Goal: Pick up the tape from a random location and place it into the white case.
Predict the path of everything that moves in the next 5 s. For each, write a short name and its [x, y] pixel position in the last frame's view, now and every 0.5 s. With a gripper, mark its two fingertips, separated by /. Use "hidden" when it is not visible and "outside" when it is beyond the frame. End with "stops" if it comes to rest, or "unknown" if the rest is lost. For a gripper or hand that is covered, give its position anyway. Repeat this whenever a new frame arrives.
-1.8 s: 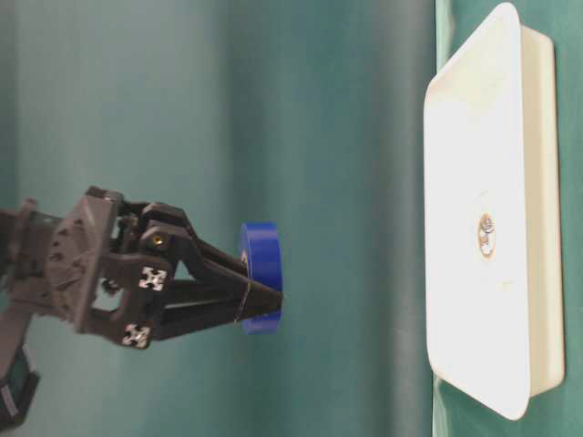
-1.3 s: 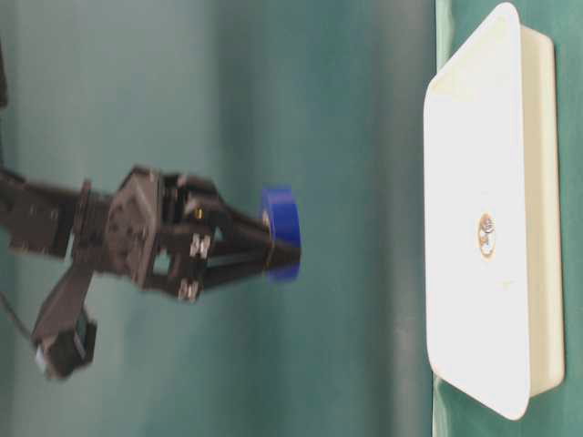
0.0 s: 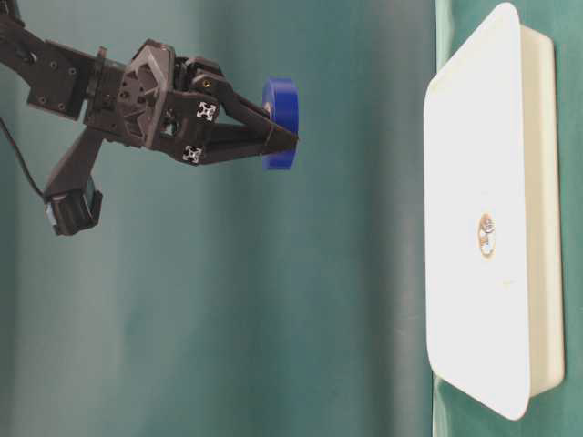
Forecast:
blue tape roll: [280, 124] [343, 130] [407, 136] [470, 142] [485, 136] [491, 136] stops
right gripper: [298, 141]/[292, 137] [363, 147]/[358, 143] [429, 153]/[423, 149] [495, 159]/[488, 155] [509, 156]/[504, 151] [509, 165]/[499, 159] [474, 164]/[467, 160] [407, 165]/[400, 162] [339, 165]/[333, 163] [322, 178]/[315, 183] [300, 137]/[293, 144]

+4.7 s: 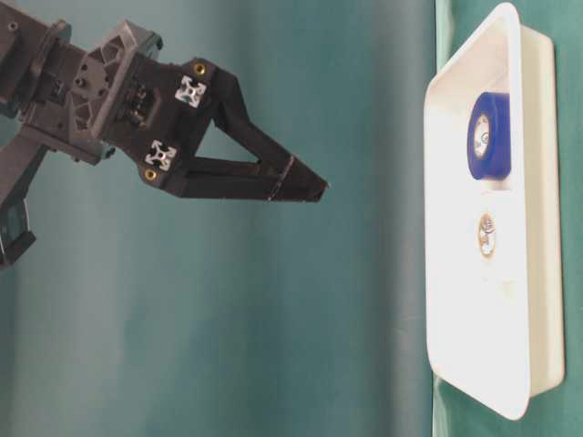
right gripper: [327, 187]/[321, 195] [282, 104]/[275, 110] [237, 23]/[229, 26] outside outside outside outside outside outside outside outside
left gripper: outside outside outside outside outside outside outside outside outside [258, 407]/[259, 388] [269, 320]/[273, 266]

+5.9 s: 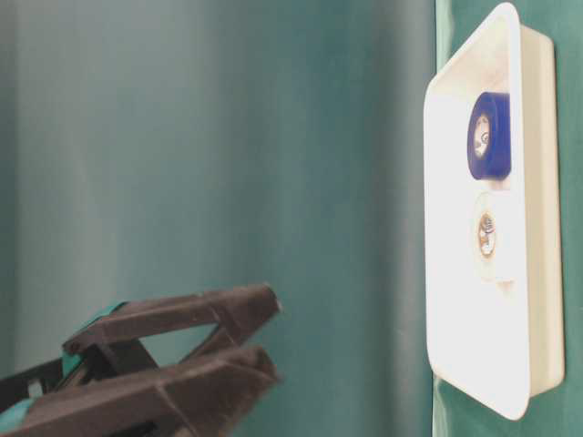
left gripper: [275, 372]/[277, 302] [288, 383]/[286, 315] [295, 388]/[290, 322] [315, 381]/[304, 317] [458, 363]/[431, 302] [581, 349]/[560, 290] [581, 358]/[581, 296] [581, 366]/[581, 304] [581, 344]/[581, 310] [581, 339]/[581, 319] [581, 350]/[581, 327]

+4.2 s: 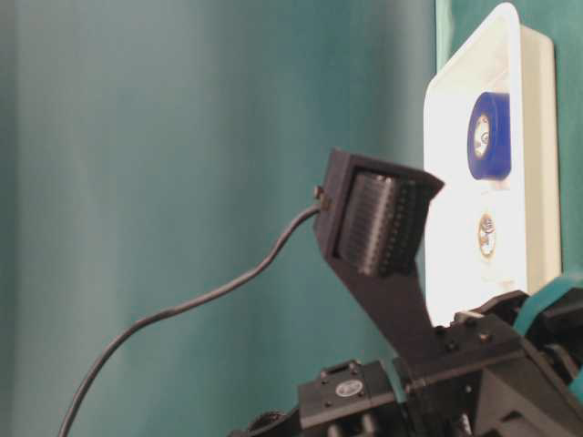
teal tape roll: hidden hidden hidden [444, 362] [226, 385] [161, 404] [172, 413] [175, 417] [189, 394] [238, 333] [254, 317]
left gripper: [581, 332]/[581, 314] [581, 343]/[581, 322] [575, 345]/[568, 322] [452, 348]/[436, 328] [264, 367]/[249, 351] [209, 388]/[193, 372] [219, 400]/[202, 382] [221, 404]/[206, 385] [228, 380]/[214, 366] [256, 330]/[249, 323] [266, 319]/[260, 314]

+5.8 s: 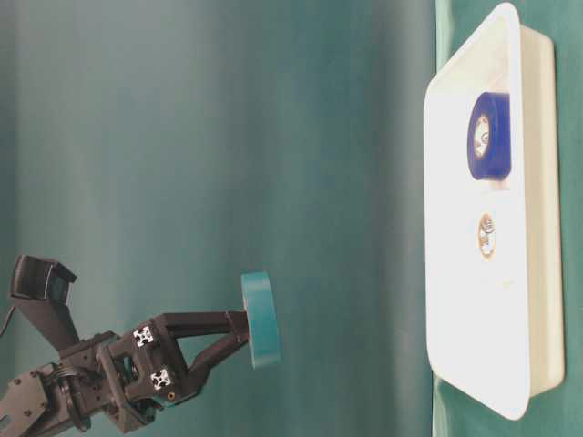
teal tape roll: [261, 320] [266, 320] [269, 320] [271, 320] [340, 312] [396, 321] [453, 331] [490, 325] [500, 320] stops
left gripper: [271, 322]/[265, 317] [276, 323]/[271, 317] [279, 323]/[274, 318] [281, 323]/[275, 318] [348, 316]/[342, 311] [405, 324]/[399, 318] [462, 332]/[456, 326] [479, 327]/[474, 322] [461, 324]/[456, 319] [428, 329]/[423, 324] [437, 326]/[427, 319]

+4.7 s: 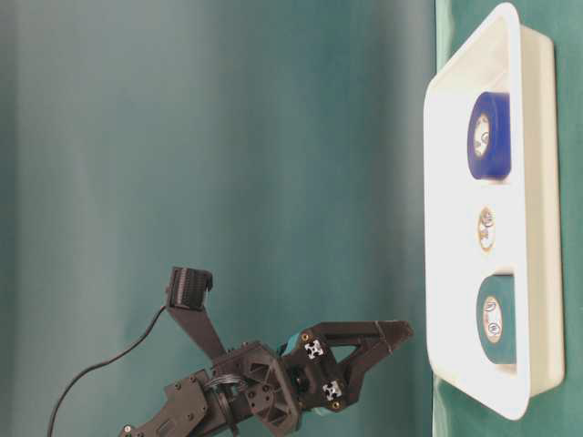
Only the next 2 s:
left gripper: [413, 331]/[408, 326] [448, 325]/[431, 316] [441, 339]/[407, 324] [338, 398]/[320, 378] [279, 432]/[270, 410]

